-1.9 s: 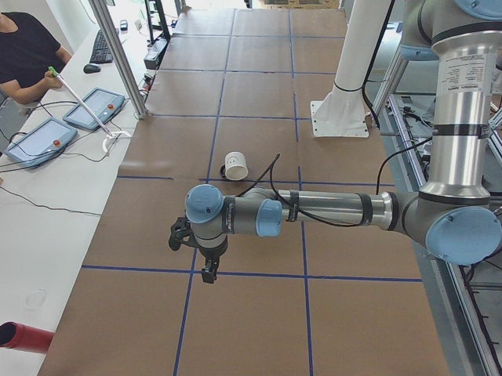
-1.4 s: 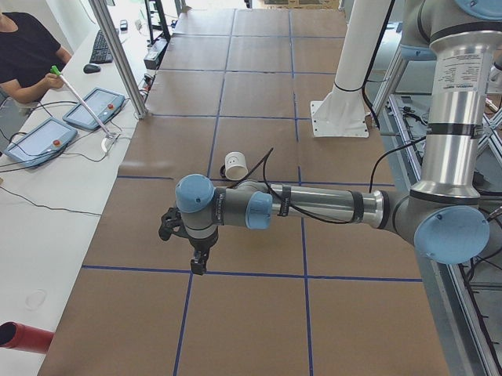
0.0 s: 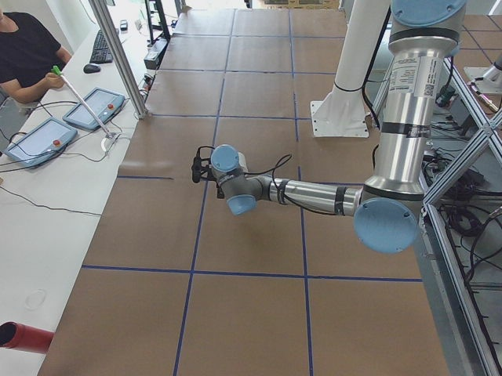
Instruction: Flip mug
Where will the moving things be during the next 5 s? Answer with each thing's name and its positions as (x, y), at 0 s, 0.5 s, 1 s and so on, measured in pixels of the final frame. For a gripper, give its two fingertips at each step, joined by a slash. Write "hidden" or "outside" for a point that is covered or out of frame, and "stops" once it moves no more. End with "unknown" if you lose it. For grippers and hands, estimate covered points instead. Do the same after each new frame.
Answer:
white mug with black handle: (235, 166) (235, 166) (235, 166) (235, 166) (235, 164) (235, 162) (234, 157) (233, 149) (228, 131) (224, 112) (221, 98)
robot's left gripper: (220, 192)/(221, 170) (224, 195)/(223, 173) (226, 190)/(224, 168) (230, 184)/(229, 162) (234, 177)/(233, 156) (238, 167)/(236, 148) (238, 162)/(236, 147) (238, 147)/(238, 145) (235, 124)/(234, 122) (226, 101)/(225, 99) (220, 86)/(219, 84)

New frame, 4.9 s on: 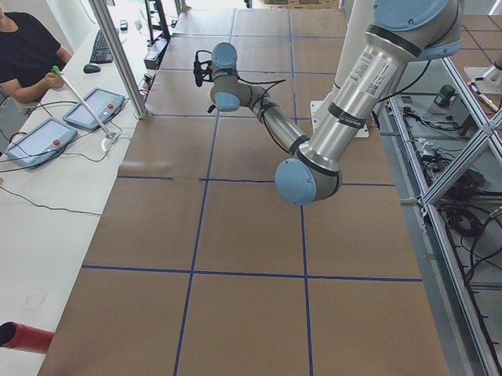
white mug with black handle: (220, 98) (223, 98) (225, 97) (229, 98) (237, 102) (243, 105) (248, 107) (251, 108) stops
robot's left gripper: (220, 88)/(220, 86) (223, 85)/(223, 84) (230, 91)/(230, 90) (232, 90)/(232, 90) (239, 94)/(240, 93) (250, 100)/(250, 99) (253, 101)/(253, 101) (257, 103)/(259, 100) (254, 101)/(261, 91) (238, 96)/(246, 85) (213, 110)/(224, 98)

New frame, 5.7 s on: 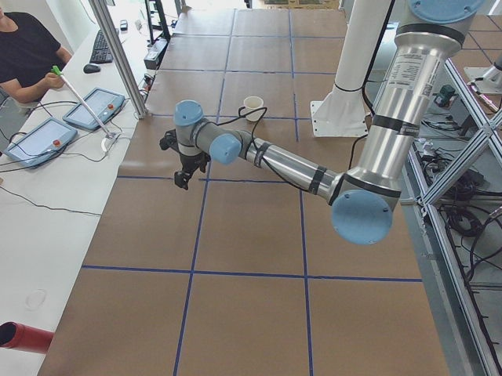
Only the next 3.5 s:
robot's left gripper: (186, 187)/(202, 171) (192, 250)/(207, 228) (205, 273)/(215, 247) (218, 272)/(224, 244) stops

